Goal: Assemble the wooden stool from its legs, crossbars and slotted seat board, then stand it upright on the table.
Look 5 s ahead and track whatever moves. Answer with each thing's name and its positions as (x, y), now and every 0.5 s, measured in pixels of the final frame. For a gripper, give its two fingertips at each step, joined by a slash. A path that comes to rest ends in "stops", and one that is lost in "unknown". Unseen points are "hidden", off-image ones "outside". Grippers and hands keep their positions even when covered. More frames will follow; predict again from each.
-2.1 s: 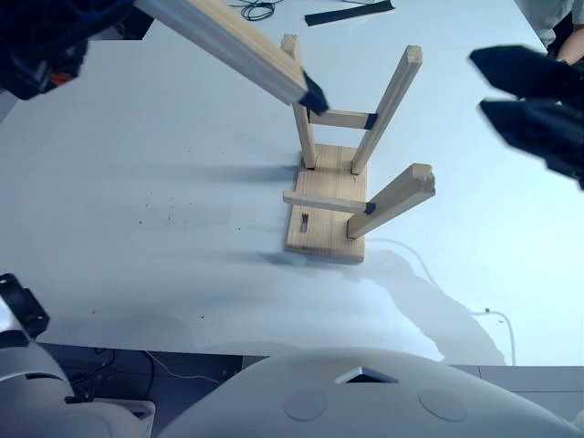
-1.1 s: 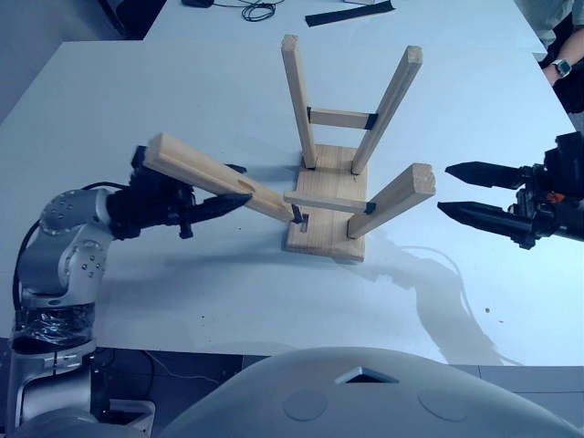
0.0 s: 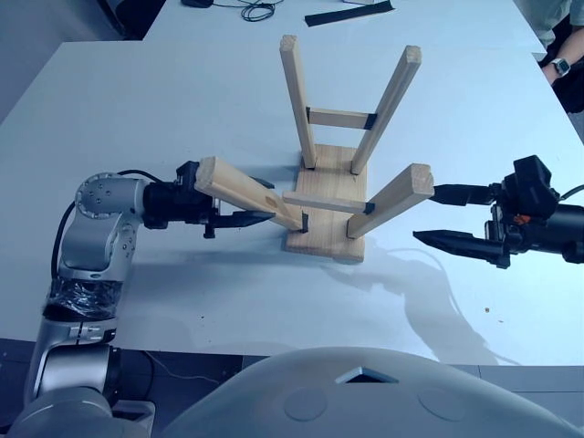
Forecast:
wooden stool leg: (255, 197) (253, 188) (255, 164) (259, 187) (265, 190) (272, 190) (289, 190) (308, 187) (313, 182) (299, 176) (295, 177)
wooden stool frame with slotted seat: (342, 166) (339, 163) (349, 162) (349, 162) (346, 159) (344, 161) (352, 159) (360, 156) (363, 149) (349, 143) (341, 142)
left gripper: (276, 214)/(275, 186) (273, 205)/(274, 178) (280, 185)/(281, 156) (279, 207)/(281, 178) (284, 209)/(286, 182) (291, 210)/(293, 184) (308, 209)/(310, 183) (325, 206)/(324, 181) (329, 200)/(328, 174) (317, 194)/(315, 170) (312, 195)/(309, 170)
right gripper: (412, 234)/(421, 193) (410, 241)/(414, 200) (406, 249)/(412, 208) (405, 251)/(410, 209) (401, 255)/(405, 213) (395, 255)/(401, 213) (391, 255)/(395, 211) (360, 228)/(373, 184) (326, 150)/(357, 109) outside (535, 104)/(582, 109)

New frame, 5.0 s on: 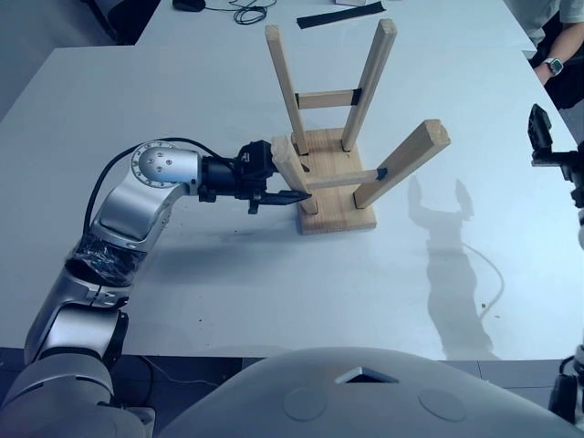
wooden stool leg: (295, 177) (290, 172) (282, 169) (282, 171) (312, 197) (335, 208) (341, 204) (348, 202) (365, 199) (385, 187) (386, 138)
wooden stool frame with slotted seat: (341, 142) (335, 139) (327, 136) (322, 137) (295, 158) (279, 170) (280, 170) (284, 171) (294, 173) (311, 177) (321, 180)
left gripper: (312, 195)/(309, 170) (307, 191)/(304, 166) (300, 187)/(297, 163) (300, 189)/(296, 165) (326, 226)/(320, 191) (330, 234)/(321, 191) (269, 224)/(256, 191) (219, 225)/(203, 201) (231, 230)/(215, 206) (243, 242)/(227, 215) (241, 250)/(228, 219)
right gripper: (535, 104)/(582, 109) (550, 111)/(582, 118) (488, 133)/(526, 129) (390, 156)/(447, 131) (386, 141)/(443, 114) (388, 150)/(441, 125) (390, 198)/(432, 172) (382, 235)/(410, 209) (372, 235)/(392, 215) (385, 235)/(402, 217) (412, 223)/(431, 201)

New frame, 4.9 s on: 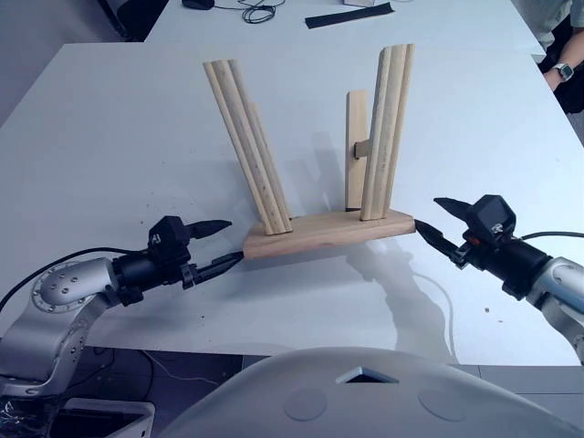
wooden stool leg: (387, 132) (381, 162) (382, 164) (383, 165) (383, 150) hidden hidden hidden hidden (320, 148) hidden
wooden stool frame with slotted seat: (321, 176) (319, 196) (321, 198) (323, 199) (327, 192) (317, 187) (302, 184) (282, 191) (286, 178) (274, 161) (238, 163)
left gripper: (245, 255)/(232, 223) (227, 234)/(213, 206) (237, 241)/(222, 213) (246, 249)/(231, 220) (250, 255)/(236, 224) (238, 214)/(217, 183) (222, 162)/(192, 131) (247, 224)/(229, 186) (278, 249)/(266, 212) (265, 220)/(251, 189) (234, 214)/(221, 186)
right gripper: (413, 220)/(433, 199) (407, 236)/(422, 211) (399, 249)/(415, 224) (390, 261)/(409, 236) (399, 250)/(417, 227) (413, 222)/(431, 194) (428, 191)/(447, 156) (418, 197)/(434, 157) (409, 195)/(428, 163) (414, 191)/(437, 168) (417, 199)/(440, 179)

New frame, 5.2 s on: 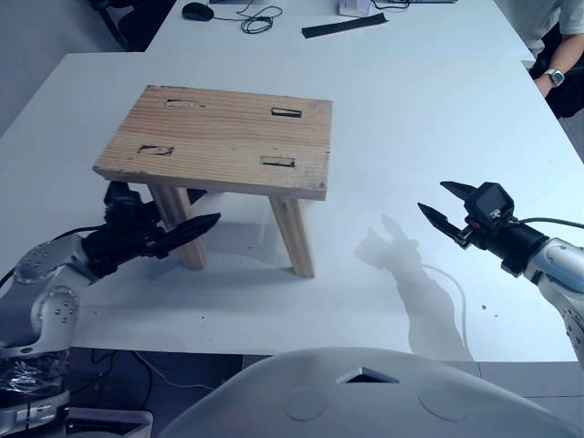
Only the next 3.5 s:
wooden stool leg: hidden hidden (326, 143) (344, 119) (350, 115) (355, 114) stops
wooden stool frame with slotted seat: (224, 166) (238, 168) (270, 152) (305, 130) (310, 127) (313, 126) stops
left gripper: (221, 214)/(210, 187) (229, 232)/(218, 199) (260, 222)/(244, 182) (260, 192)/(233, 162) (234, 157)/(191, 141) (229, 143)/(181, 133) (238, 142)/(195, 134) (247, 142)/(208, 134)
right gripper: (417, 203)/(440, 183) (415, 206)/(436, 185) (409, 211)/(430, 190) (412, 199)/(436, 180) (417, 162)/(457, 156) (415, 146)/(458, 144) (409, 143)/(445, 140) (403, 140)/(431, 136)

